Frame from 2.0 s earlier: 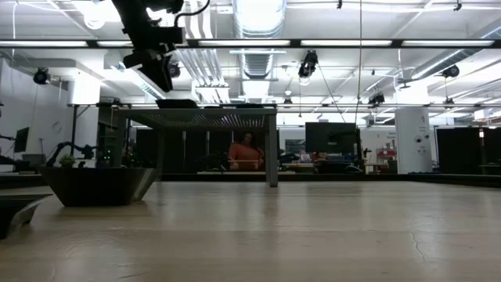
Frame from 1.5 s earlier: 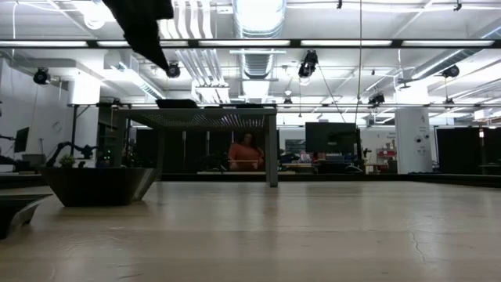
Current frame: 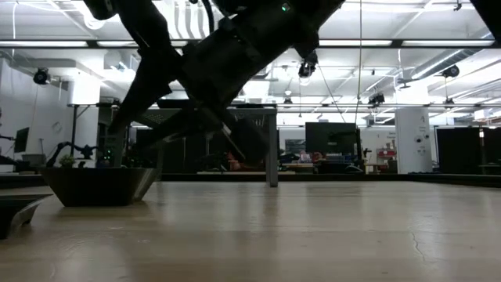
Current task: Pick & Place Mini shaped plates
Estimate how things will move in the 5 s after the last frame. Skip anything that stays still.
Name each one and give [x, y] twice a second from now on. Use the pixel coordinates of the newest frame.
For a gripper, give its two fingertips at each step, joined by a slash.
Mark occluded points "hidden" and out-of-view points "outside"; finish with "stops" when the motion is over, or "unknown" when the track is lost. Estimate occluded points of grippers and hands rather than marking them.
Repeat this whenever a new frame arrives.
black angular mini dish: [99, 186] [99, 186] [99, 186] [99, 186] [99, 186] [99, 186] [99, 186] [99, 186] [101, 186] [89, 157] hidden
robot's right gripper: [114, 132]/[129, 150] [135, 136]/[147, 148] [135, 136]/[146, 147] [132, 133]/[144, 145] [130, 131]/[139, 141] [129, 129]/[141, 142] [149, 145]/[157, 153] [141, 162]/[158, 178] [144, 178]/[158, 190] [132, 173]/[132, 173] outside

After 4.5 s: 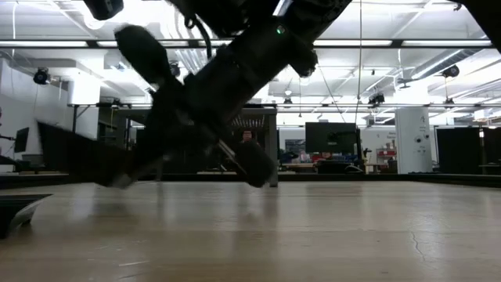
black angular mini dish: [89, 157] hidden hidden hidden hidden hidden hidden hidden hidden [110, 31] [150, 46]
robot's left gripper: outside outside outside outside outside outside outside outside outside [88, 9]/[88, 9] [138, 37]/[138, 37]
robot's right gripper: [132, 173]/[132, 173] outside outside outside outside outside outside outside outside outside outside

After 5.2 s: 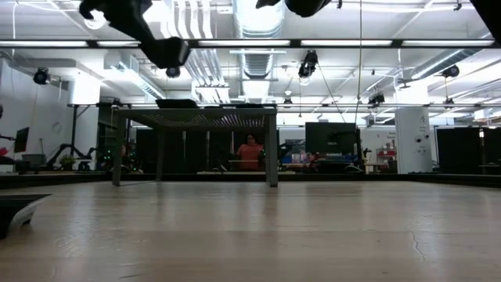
black angular mini dish: [166, 52] [174, 84] [177, 97] [176, 101] [176, 103] [176, 103] [176, 103] [176, 103] hidden hidden hidden
robot's left gripper: [152, 46]/[152, 46] [168, 80]/[168, 80] [170, 94]/[170, 94] [171, 88]/[169, 90] [162, 57]/[162, 54] outside outside outside stops
robot's right gripper: outside outside outside outside outside outside [91, 22]/[112, 53] [60, 69]/[86, 104] [8, 135]/[46, 169] [54, 149]/[84, 171] [47, 149]/[79, 172]

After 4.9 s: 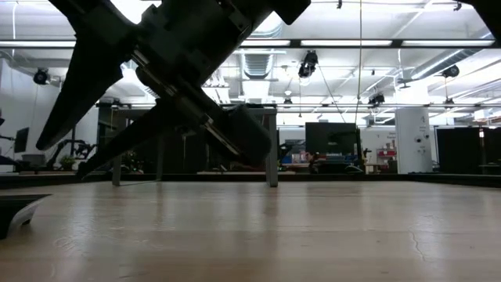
black square mini plate: [6, 215] [6, 215] [5, 213] [3, 210] [3, 210] [1, 208] [67, 100] [129, 14] [146, 5] hidden hidden
robot's right gripper: [47, 149]/[79, 172] [29, 141]/[65, 167] [2, 174]/[40, 199] [7, 175]/[42, 199] outside/[32, 224] [19, 212]/[20, 213] outside outside outside outside outside

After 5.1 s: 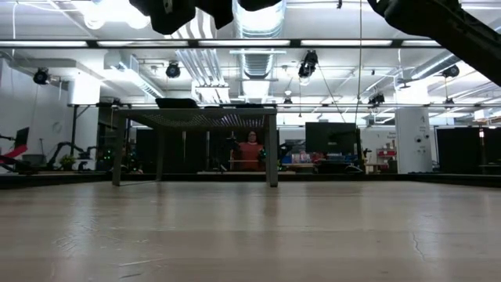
black square mini plate: hidden [149, 2] [149, 3] [149, 4] [144, 1] [137, 0] [131, 0] [124, 0] [141, 13] [164, 29] [200, 39]
robot's left gripper: outside outside outside outside outside outside outside outside [137, 8]/[137, 8] [156, 22]/[156, 22] [194, 31]/[194, 31]

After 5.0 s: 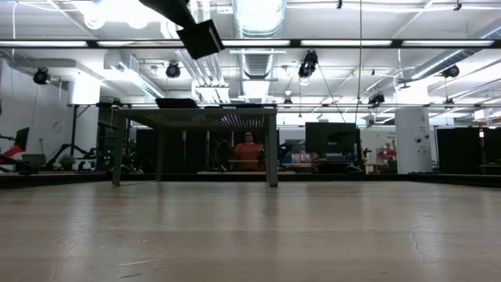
black square mini plate: [200, 39] [193, 39] [222, 44] [242, 68] [247, 94] [248, 97] [249, 99] [251, 100] [251, 103] [250, 105] [250, 107]
robot's left gripper: [194, 31]/[194, 31] [189, 33]/[189, 33] [203, 33]/[203, 33] [241, 67]/[241, 67] [246, 90]/[246, 90] [247, 94]/[247, 94] [247, 96]/[247, 96] [249, 96]/[249, 96] [250, 95]/[250, 97] [248, 77]/[249, 76] [219, 16]/[219, 15]
robot's right gripper: outside outside outside outside outside outside outside outside outside outside/[299, 9] outside

